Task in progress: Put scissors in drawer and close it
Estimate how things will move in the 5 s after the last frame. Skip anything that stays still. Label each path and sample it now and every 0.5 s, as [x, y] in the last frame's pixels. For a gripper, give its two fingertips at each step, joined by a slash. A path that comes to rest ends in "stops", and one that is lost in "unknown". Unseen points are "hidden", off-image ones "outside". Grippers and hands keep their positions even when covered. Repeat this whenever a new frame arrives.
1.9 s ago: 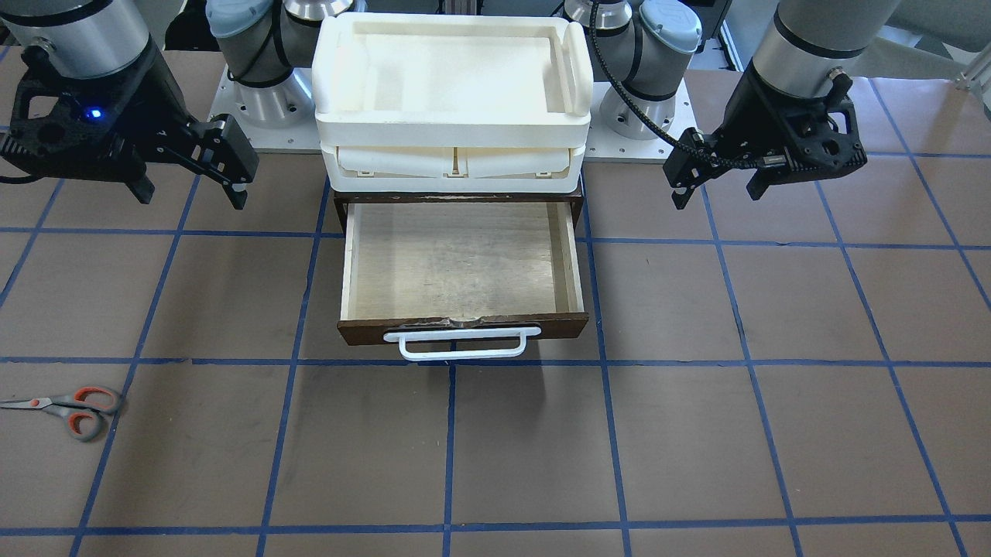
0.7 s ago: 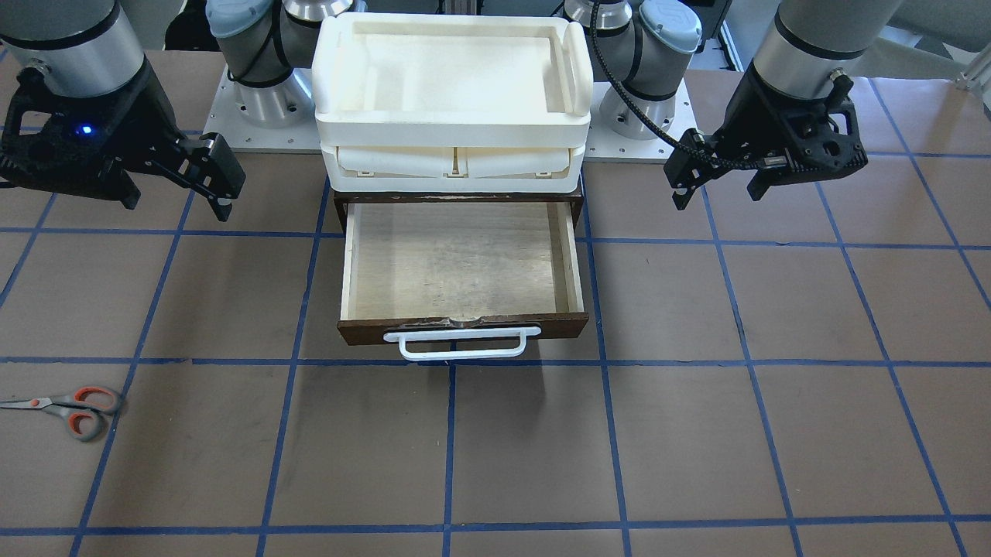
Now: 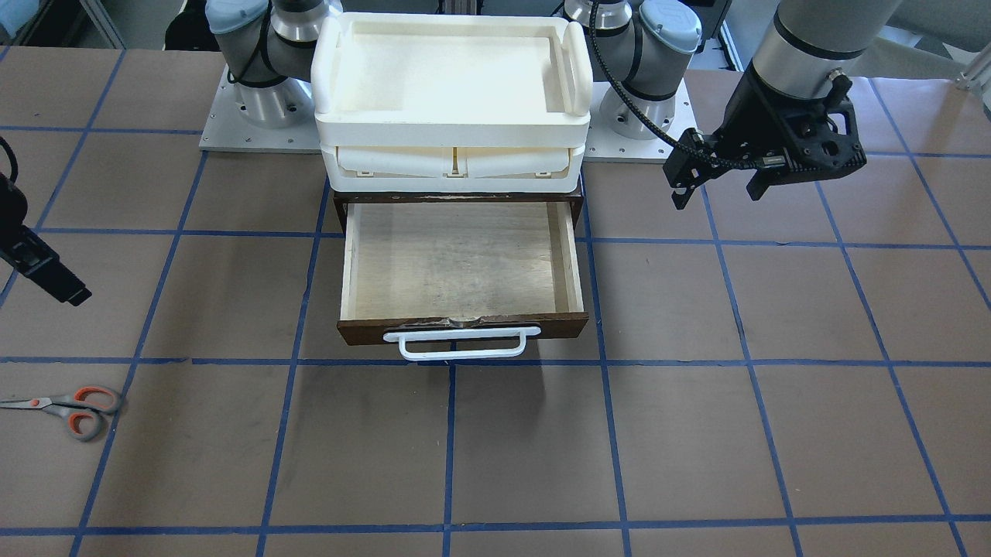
orange-handled scissors: [54, 410] [54, 410] [54, 410] [54, 410] [54, 410] [54, 410] [54, 410] [54, 410] [55, 408] [56, 405] [96, 386]
robot's right gripper: [84, 300]/[40, 258] [40, 336]/[42, 277] [39, 371]/[51, 325] [39, 406]/[53, 364] [46, 406]/[60, 366] [52, 413]/[64, 374] [36, 421]/[48, 382] [42, 423]/[55, 384] [50, 422]/[61, 386] [55, 418]/[61, 398] [45, 408]/[51, 388]

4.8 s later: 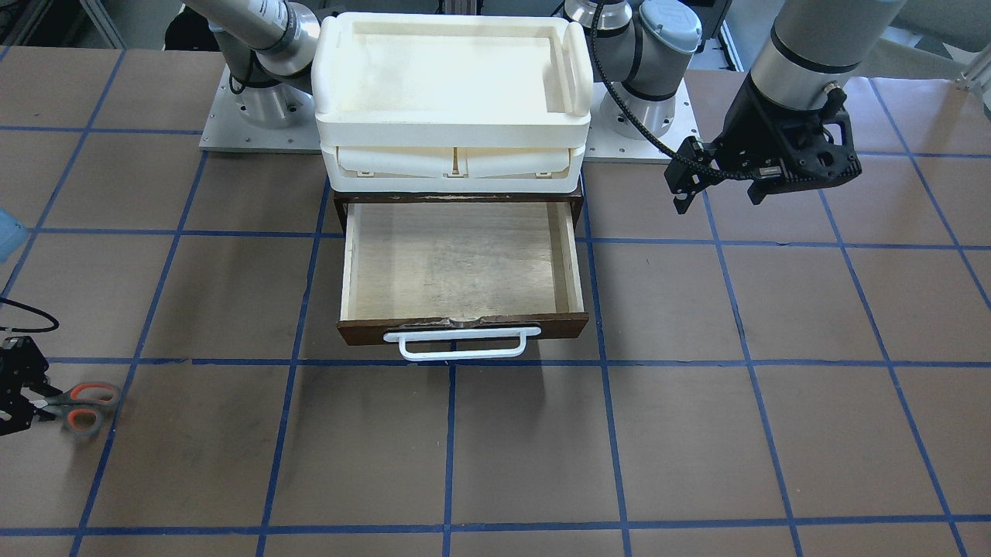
orange-handled scissors: [54, 404] [145, 364] [236, 325] [323, 288] [377, 281] [430, 273] [459, 271] [465, 273] [470, 275] stops
robot's right gripper: [49, 417]/[55, 397] [63, 387]/[70, 366] [157, 340]/[161, 318] [327, 294]/[328, 273] [417, 278]/[416, 259] [451, 276]/[450, 258] [455, 277]/[456, 259] [461, 279]/[461, 261] [470, 281]/[469, 263] stops

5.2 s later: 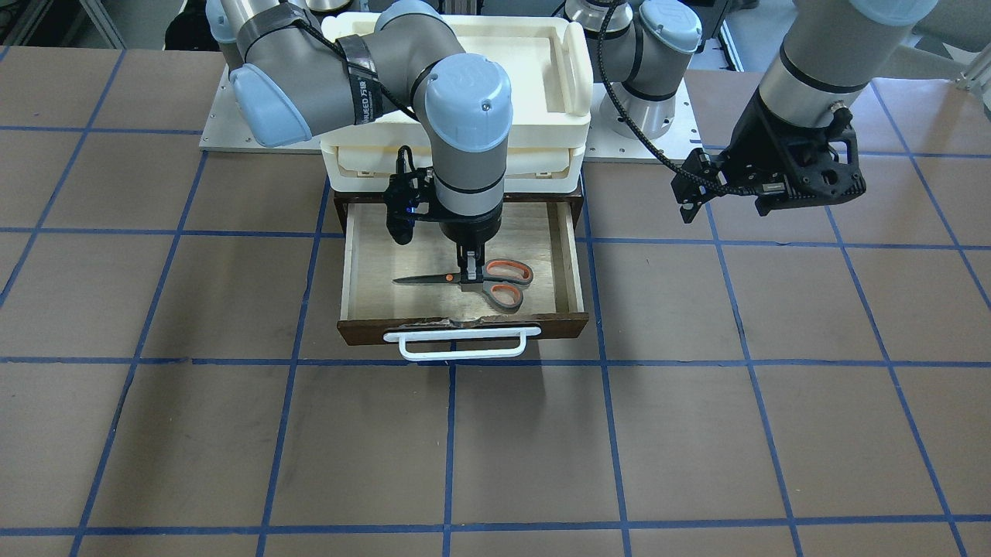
robot's left gripper: [758, 206]/[689, 213] [761, 212]/[690, 218] [758, 235]/[687, 240] [751, 266]/[676, 269] [679, 328]/[602, 331] [588, 385]/[518, 395] [535, 394]/[472, 412] [525, 370]/[464, 387] [529, 352]/[469, 370] [532, 340]/[472, 357] [534, 326]/[475, 343]
robot's right gripper: [471, 285]/[471, 257] [453, 294]/[452, 265] [322, 293]/[316, 260] [218, 291]/[186, 259] [205, 274]/[151, 251] [224, 266]/[148, 250] [263, 250]/[183, 241] [264, 244]/[183, 234] [258, 224]/[178, 213] [252, 215]/[170, 202] [268, 217]/[187, 208]

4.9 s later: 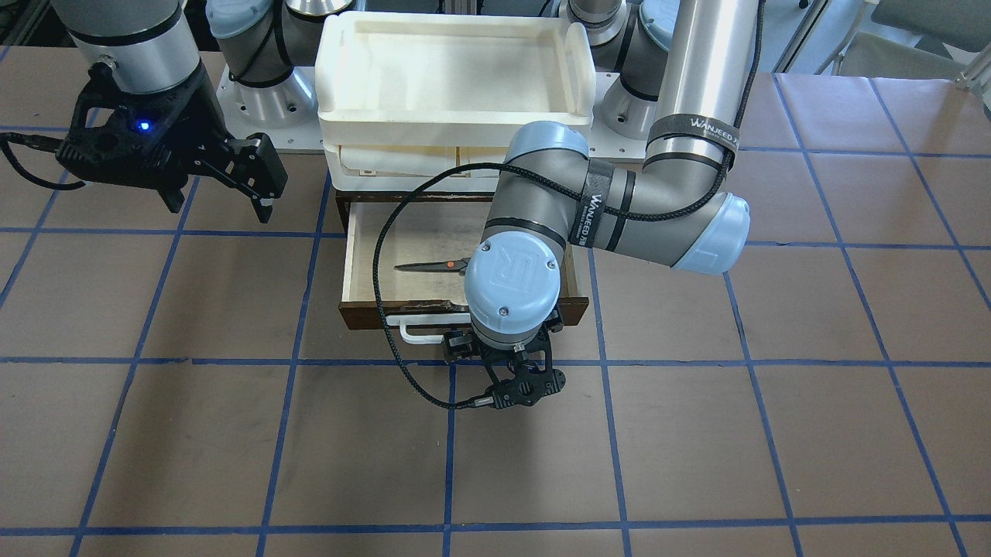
orange-handled scissors: [469, 269] [469, 256] [469, 242] [469, 230] [468, 218] hidden hidden hidden hidden hidden hidden
wooden drawer with white handle: [461, 258] [461, 245] [460, 232] [459, 220] [459, 208] [458, 199] [458, 191] [458, 185] stops
robot's left gripper: [534, 327]/[475, 345] [534, 314]/[474, 331] [531, 293]/[473, 311] [533, 276]/[475, 293] [526, 263]/[469, 280] [528, 251]/[472, 268] [531, 240]/[476, 257] [534, 228]/[481, 246] [536, 219]/[483, 238] [538, 262]/[482, 282] [619, 307]/[553, 324]

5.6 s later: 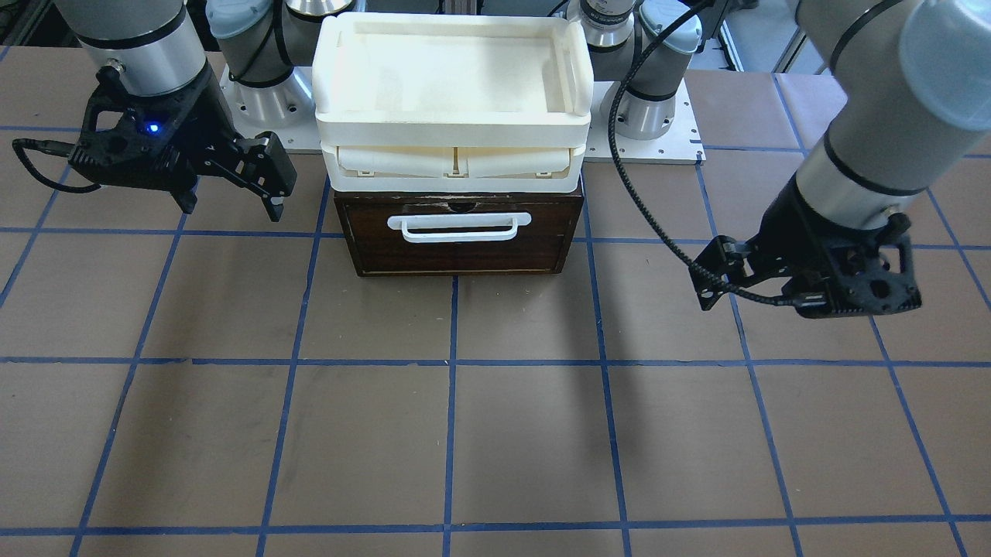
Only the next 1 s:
robot's left gripper: [784, 294]/[705, 300] [801, 265]/[720, 264] [766, 261]/[689, 268]

